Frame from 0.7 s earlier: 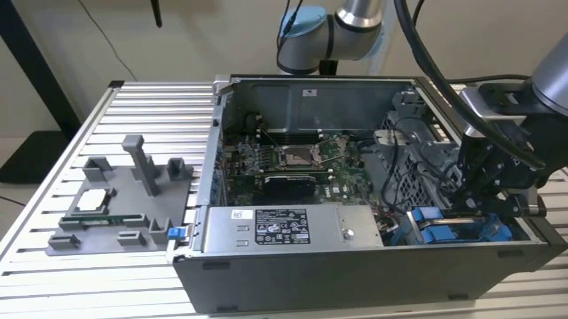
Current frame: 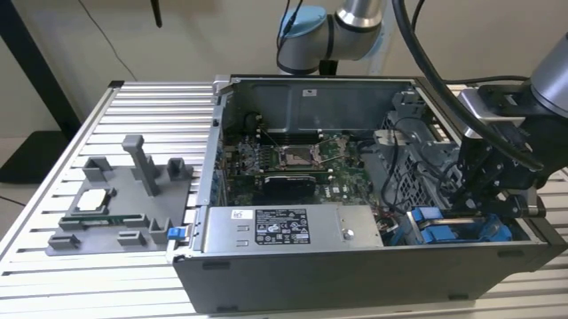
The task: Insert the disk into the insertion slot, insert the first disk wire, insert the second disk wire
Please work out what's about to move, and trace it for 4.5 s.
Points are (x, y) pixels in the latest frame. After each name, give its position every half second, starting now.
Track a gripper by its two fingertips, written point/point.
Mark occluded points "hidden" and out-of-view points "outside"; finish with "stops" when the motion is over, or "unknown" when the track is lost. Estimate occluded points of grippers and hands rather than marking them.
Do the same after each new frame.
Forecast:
gripper: (461, 203)/(461, 203) (461, 204)/(461, 204) (461, 204)/(461, 204) (461, 203)/(461, 203) (460, 203)/(460, 203) (459, 205)/(459, 205) (452, 173)/(479, 229) (459, 162)/(489, 219) (466, 151)/(498, 208) (471, 144)/(504, 201)

